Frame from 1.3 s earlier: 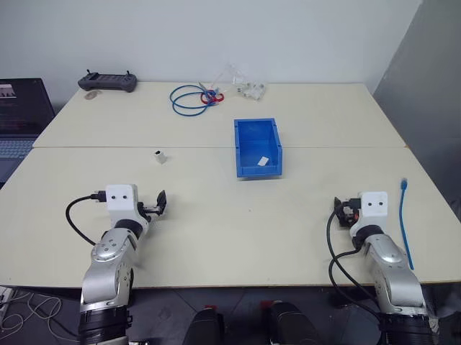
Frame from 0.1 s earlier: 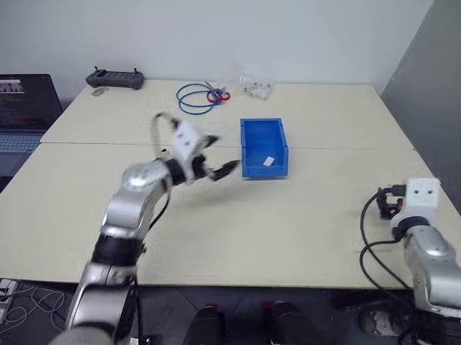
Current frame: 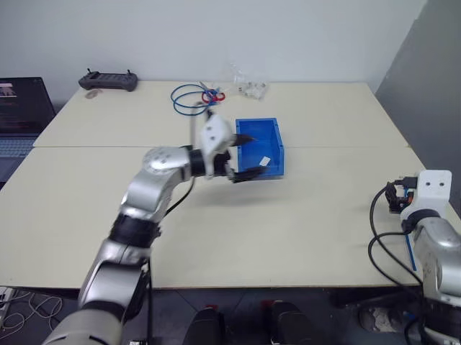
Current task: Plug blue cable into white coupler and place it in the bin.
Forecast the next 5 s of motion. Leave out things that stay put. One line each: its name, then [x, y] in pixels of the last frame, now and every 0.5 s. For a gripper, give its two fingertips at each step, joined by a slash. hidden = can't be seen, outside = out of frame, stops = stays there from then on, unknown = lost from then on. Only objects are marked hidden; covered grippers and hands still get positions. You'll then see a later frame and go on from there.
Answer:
short blue network cable: [408, 227] [387, 219] [367, 210] [321, 198] [264, 214] [262, 214] [266, 214] [281, 195] [296, 176] [308, 160] [308, 172]
white coupler: hidden hidden hidden [142, 162] [164, 153] [161, 154] [166, 155] [162, 155] [159, 156] stops
left gripper: [256, 139]/[269, 167] [250, 148]/[261, 177] [245, 158]/[253, 187] [212, 190]/[221, 219] [169, 224]/[194, 243] [203, 193]/[213, 218] [219, 202]/[217, 221] [233, 200]/[231, 214] [247, 199]/[246, 207] [258, 197]/[257, 201] [262, 205]/[262, 208]
right gripper: [388, 183]/[421, 183] [363, 187]/[385, 186] [338, 191]/[348, 189] [287, 190]/[288, 188] [240, 216]/[241, 209] [268, 223]/[273, 204] [297, 213]/[308, 198] [282, 210]/[290, 199] [267, 208]/[272, 200] [254, 206]/[257, 201] [252, 201]/[255, 195]

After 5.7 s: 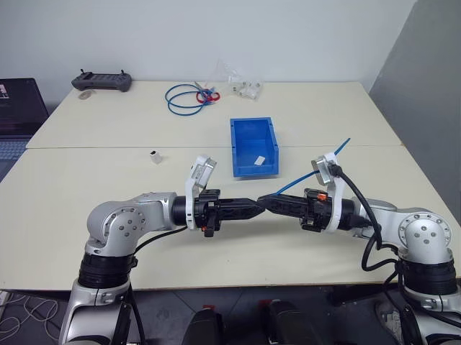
short blue network cable: [308, 175] [308, 174] [328, 164] [333, 157] [337, 158] [340, 162] [346, 162] [336, 152] [338, 160] stops
white coupler: [156, 157] [156, 157] [161, 155] hidden hidden hidden [181, 166] [236, 204] [245, 214] stops
left gripper: [265, 206]/[264, 210] [258, 197]/[259, 203] [156, 175]/[187, 176] [146, 164]/[176, 160] [156, 160]/[177, 156] [158, 154]/[169, 153] [178, 165]/[183, 171] [233, 201]/[234, 210] [241, 210]/[242, 222] [245, 208]/[246, 226] [246, 213]/[249, 224]
right gripper: [256, 201]/[258, 198] [258, 199]/[259, 196] [272, 183]/[274, 180] [276, 174]/[277, 171] [278, 175]/[279, 172] [282, 177]/[283, 174] [285, 177]/[286, 174] [277, 170]/[278, 168] [278, 176]/[280, 173] stops

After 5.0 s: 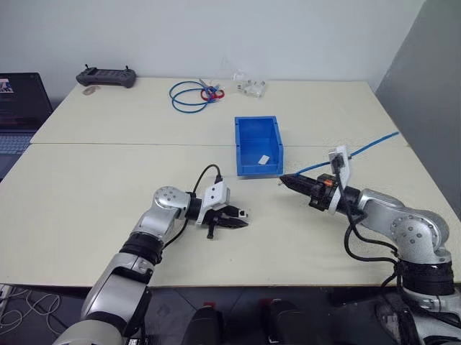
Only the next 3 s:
short blue network cable: [339, 160] [295, 163] [282, 170] [273, 169] [264, 169] [262, 175] [297, 107]
white coupler: [244, 216] [243, 218] [243, 221] [242, 223] [242, 225] [238, 227] [244, 146]
left gripper: [246, 213]/[249, 224] [245, 216]/[249, 227] [244, 218]/[249, 229] [244, 220]/[249, 231] [243, 221]/[249, 232] [243, 219]/[247, 236] [220, 167]/[237, 187]
right gripper: [279, 178]/[280, 175] [246, 207]/[248, 201] [238, 214]/[239, 208] [238, 218]/[238, 212] [238, 223]/[238, 216] [234, 225]/[235, 219] [246, 138]/[246, 134]

